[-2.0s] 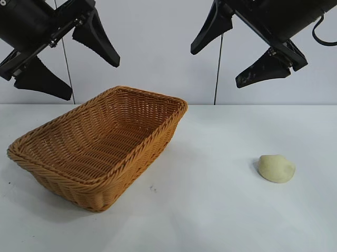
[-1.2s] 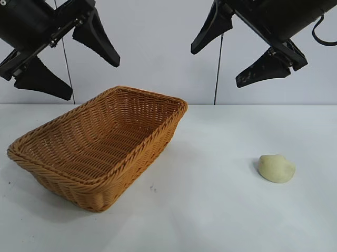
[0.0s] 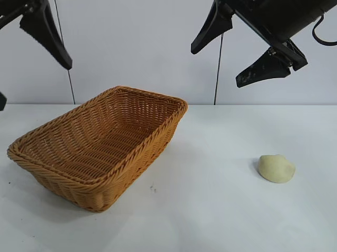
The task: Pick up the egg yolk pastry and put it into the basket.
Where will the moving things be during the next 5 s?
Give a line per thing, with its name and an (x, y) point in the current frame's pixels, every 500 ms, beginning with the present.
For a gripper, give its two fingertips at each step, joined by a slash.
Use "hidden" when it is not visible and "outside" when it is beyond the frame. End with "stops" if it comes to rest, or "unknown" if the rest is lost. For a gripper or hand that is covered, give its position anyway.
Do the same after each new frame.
brown wicker basket: (98, 147) (98, 147) (98, 147) (98, 147) (98, 147) (98, 147) (105, 143) (117, 137) (140, 142) (142, 153) (140, 154)
left gripper: (70, 68)/(3, 109) (57, 96)/(0, 134) (38, 110)/(0, 147) (52, 132)/(0, 175) (81, 160)/(29, 210) (81, 165)/(35, 212) (66, 166)/(44, 186) (54, 153)/(42, 161) (71, 144)/(56, 144) (77, 151)/(61, 149) (78, 146)/(56, 147)

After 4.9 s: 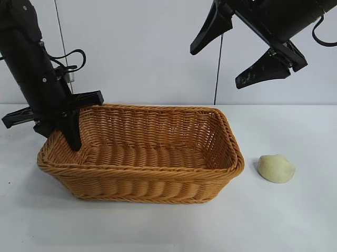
left gripper: (77, 150)/(61, 149) (82, 134)/(40, 140) (62, 113)/(21, 120) (23, 87)/(6, 94) (4, 74)/(0, 80) outside outside outside outside outside outside
right gripper: (192, 54)/(237, 87) (192, 54)/(237, 87) (192, 54)/(237, 87) (192, 54)/(237, 87) (192, 54)/(237, 87) (192, 54)/(237, 87) (192, 54)/(237, 87) (194, 55)/(240, 87) (216, 66)/(266, 86) (250, 85)/(305, 90) (261, 127)/(316, 124)

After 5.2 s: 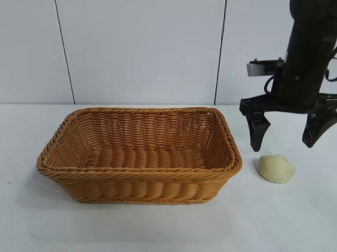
pale yellow egg yolk pastry: (276, 169) (277, 167) (281, 162) (280, 74) (228, 69) (157, 88) (145, 147) (142, 159) stops
right gripper: (256, 151)/(308, 146) (259, 172)/(302, 167) (277, 165)/(292, 161) (276, 78)/(292, 73) (224, 73)/(240, 68) (153, 93)/(169, 88) (139, 146)/(159, 139) (127, 134)/(176, 121) (170, 74)/(219, 68) (240, 66)/(287, 64) (272, 75)/(314, 74)

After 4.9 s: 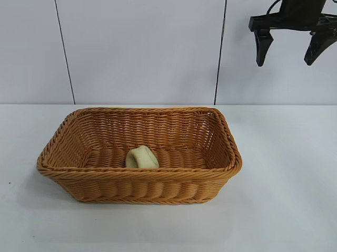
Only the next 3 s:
right gripper: (260, 66)/(308, 65) (311, 102)/(332, 101) outside outside outside outside outside

